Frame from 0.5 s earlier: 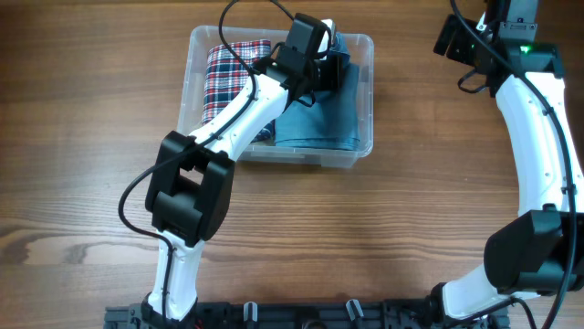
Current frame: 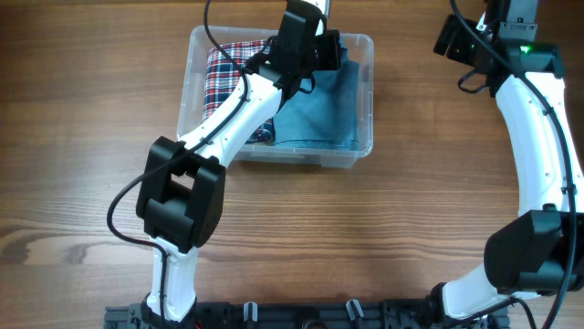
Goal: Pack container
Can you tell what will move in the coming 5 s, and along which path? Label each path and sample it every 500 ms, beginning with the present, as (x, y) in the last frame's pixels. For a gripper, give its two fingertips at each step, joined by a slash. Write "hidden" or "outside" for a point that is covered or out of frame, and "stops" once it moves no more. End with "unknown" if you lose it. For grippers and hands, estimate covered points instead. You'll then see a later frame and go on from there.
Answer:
robot's left gripper: (337, 40)/(337, 40) (327, 44)/(327, 44) (331, 54)/(331, 54) (338, 49)/(350, 50) (328, 31)/(369, 34) (202, 72)/(258, 71) (194, 122)/(249, 120) (172, 161)/(220, 158) (151, 159)/(197, 162) (155, 156)/(200, 166) (147, 160)/(191, 165)

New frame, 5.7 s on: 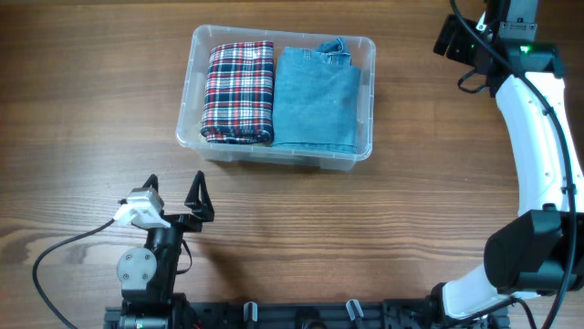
robot's right gripper: (447, 34)/(495, 48) (447, 34)/(495, 48) (447, 34)/(495, 48) (450, 31)/(499, 46) (581, 29)/outside (581, 86)/outside (435, 144)/(492, 141) (418, 164)/(471, 159) (412, 170)/(463, 164) stops

